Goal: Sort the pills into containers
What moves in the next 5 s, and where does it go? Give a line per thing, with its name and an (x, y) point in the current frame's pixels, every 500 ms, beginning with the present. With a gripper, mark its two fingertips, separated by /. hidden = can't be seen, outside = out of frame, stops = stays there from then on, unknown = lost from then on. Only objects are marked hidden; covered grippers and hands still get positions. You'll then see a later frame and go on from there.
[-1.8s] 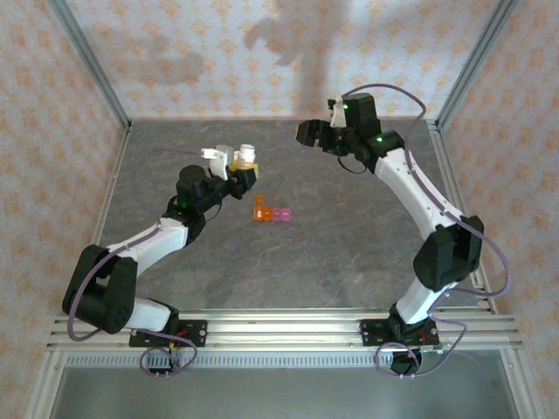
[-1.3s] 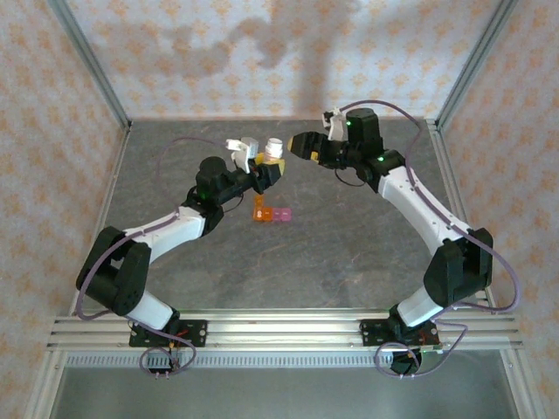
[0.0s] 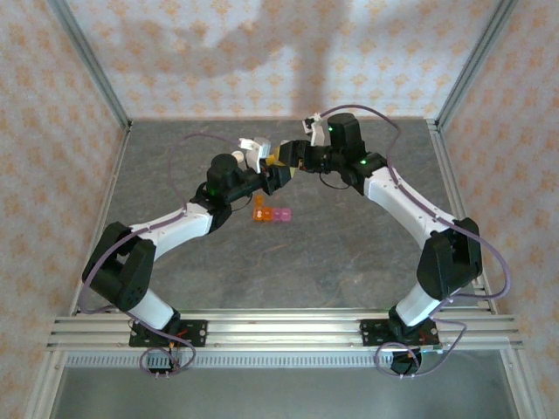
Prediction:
white pill bottle: (282, 155) (284, 153) (287, 152) (303, 152) (306, 161) (303, 167) (303, 167) (302, 168) (301, 168) (301, 168) (307, 166)
robot's left gripper: (286, 159)/(294, 164) (285, 160)/(293, 165) (274, 171)/(285, 178) (232, 150)/(249, 150) (237, 156)/(253, 157) (226, 150)/(243, 150) (228, 154)/(245, 154) (225, 155)/(243, 155) (228, 157)/(243, 156) (232, 156)/(240, 156) (237, 146)/(245, 146)
robot's right gripper: (275, 155)/(284, 158) (277, 154)/(285, 157) (282, 144)/(290, 148) (299, 147)/(308, 151) (300, 157)/(309, 160) (298, 163)/(307, 166) (297, 164)/(307, 167) (297, 165)/(306, 168) (295, 165)/(305, 168) (296, 164)/(305, 167) (301, 161)/(311, 165)

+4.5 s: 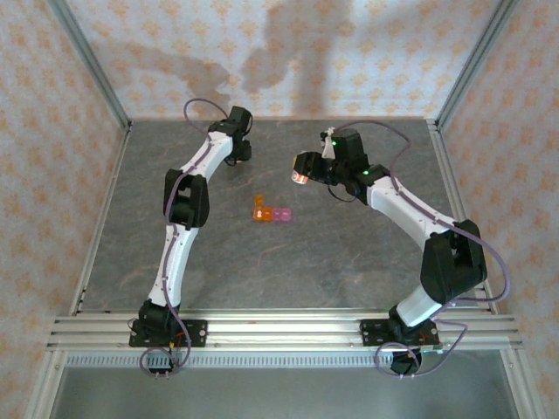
white pill bottle: (301, 168) (307, 166) (341, 153) (352, 164) (353, 163) (351, 157) (340, 152) (293, 150) (265, 155) stops
white bottle cap: (238, 157) hidden hidden hidden hidden hidden (316, 219) stops
robot's left gripper: (232, 156)/(240, 156) (237, 146)/(245, 146) (281, 170)/(289, 172) (310, 202)/(317, 205) (310, 214)/(322, 219) (308, 207)/(325, 215) (260, 168)/(286, 175) (250, 159)/(269, 168) (260, 160)/(275, 172) (263, 158)/(276, 169) (266, 161)/(277, 170)
robot's right gripper: (296, 164)/(305, 167) (301, 162)/(311, 165) (335, 145)/(345, 149) (347, 161)/(358, 166) (349, 162)/(360, 166) (350, 161)/(361, 166) (340, 147)/(350, 151) (284, 147)/(295, 147) (258, 155)/(269, 153) (254, 159)/(266, 156) (256, 162)/(267, 160)

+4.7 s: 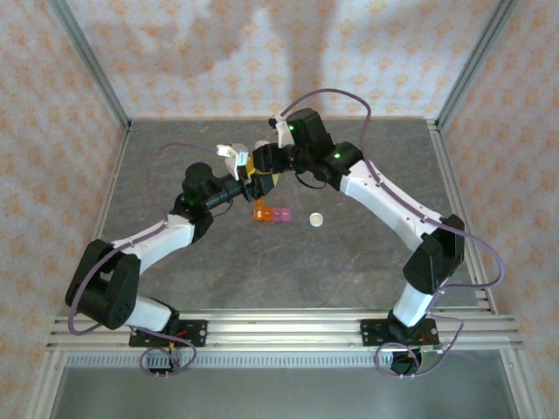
robot's right gripper: (254, 159)/(266, 156) (257, 163)/(268, 161) (256, 160)/(267, 158) (253, 152)/(271, 150) (254, 149)/(272, 147) (257, 148)/(276, 148) (307, 140)/(326, 145) (315, 208)/(328, 209) (309, 217)/(319, 215) (307, 219)/(315, 217) (310, 218)/(310, 218)

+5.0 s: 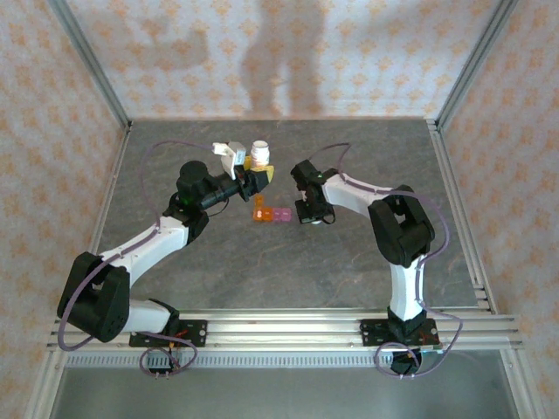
white bottle cap: (315, 218) (308, 199) (301, 181) stops
robot's right gripper: (310, 218)/(310, 218) (299, 177)/(299, 177) (300, 175)/(300, 175) (302, 173)/(302, 173) (302, 178)/(302, 178) (304, 177)/(304, 180) (305, 174)/(306, 182) (307, 174)/(309, 185) (308, 171)/(315, 183) (308, 171)/(322, 181) (301, 177)/(315, 187)

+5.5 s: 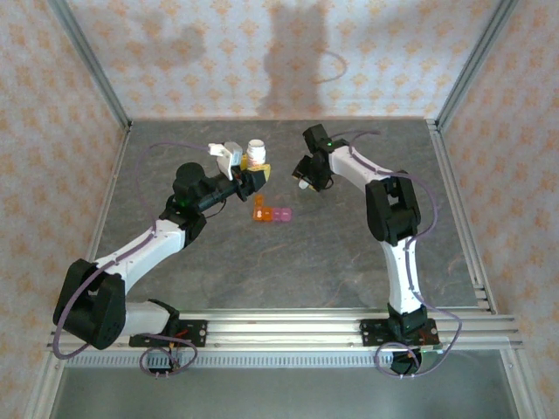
white bottle cap: (304, 183) (303, 188) (301, 192) (300, 196) (302, 199) stops
robot's right gripper: (298, 178)/(310, 186) (301, 181)/(304, 183) (299, 185)/(301, 187) (300, 187)/(301, 189) (302, 196)/(305, 202) (309, 199)/(320, 213) (333, 187)/(360, 200) (343, 183)/(374, 192) (313, 186)/(336, 187) (300, 194)/(320, 194) (297, 200)/(317, 199)

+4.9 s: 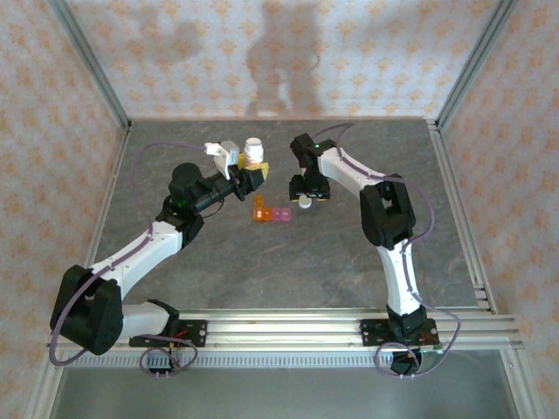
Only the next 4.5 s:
white pill bottle: (253, 154) (253, 154) (253, 154) (254, 154) (255, 156) (260, 162) (271, 175) (279, 183) stops
white bottle cap: (305, 201) (305, 201) (305, 201) (306, 201) (306, 192) (311, 172) (312, 163) (306, 166) (300, 170) (293, 175)
robot's left gripper: (258, 157)/(266, 164) (258, 157)/(266, 164) (258, 158)/(266, 164) (258, 158)/(266, 165) (258, 159)/(266, 166) (258, 162)/(266, 170) (270, 179)/(278, 188) (276, 185)/(283, 195) (279, 182)/(286, 192) (280, 182)/(287, 192)
robot's right gripper: (297, 199)/(317, 199) (297, 202)/(315, 201) (298, 201)/(313, 200) (300, 201)/(312, 201) (301, 198)/(310, 198) (312, 163)/(321, 165) (310, 159)/(319, 161) (305, 163)/(312, 165) (297, 167)/(304, 169) (288, 174)/(295, 175)

